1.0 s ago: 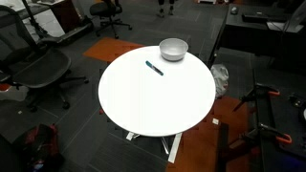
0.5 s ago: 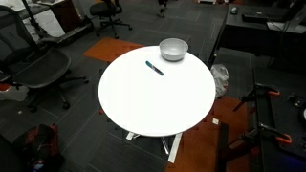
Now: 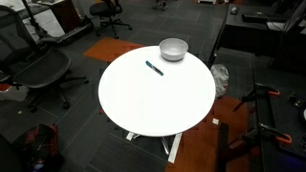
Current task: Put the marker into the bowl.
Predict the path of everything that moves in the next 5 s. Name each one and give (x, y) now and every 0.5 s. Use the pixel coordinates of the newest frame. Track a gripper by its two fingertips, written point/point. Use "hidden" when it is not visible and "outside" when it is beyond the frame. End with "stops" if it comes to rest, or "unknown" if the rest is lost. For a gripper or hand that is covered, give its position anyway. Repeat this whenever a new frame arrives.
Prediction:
gripper: (278, 13)/(290, 33) (253, 15)/(256, 32) (214, 30)/(207, 45) (189, 47)/(177, 59) (177, 54)/(164, 65) (171, 59)/(158, 68) (169, 60)/(156, 68) (169, 59)/(155, 67) (165, 58)/(152, 65) (161, 61)/(148, 68) (159, 65)/(147, 72)

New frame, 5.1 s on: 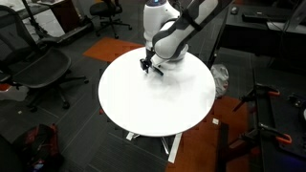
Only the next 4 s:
teal marker: (154, 68) (153, 69) (156, 62) (163, 49) (172, 46) (175, 46) (177, 44) hidden (171, 52)
gripper: (159, 66)/(148, 72) (154, 68)/(151, 70) (158, 61)/(155, 62) (164, 47)/(161, 48) (174, 45)/(171, 46) (177, 46)/(174, 47) (179, 44)/(176, 44) (179, 40)/(175, 40) (181, 37)/(169, 37)

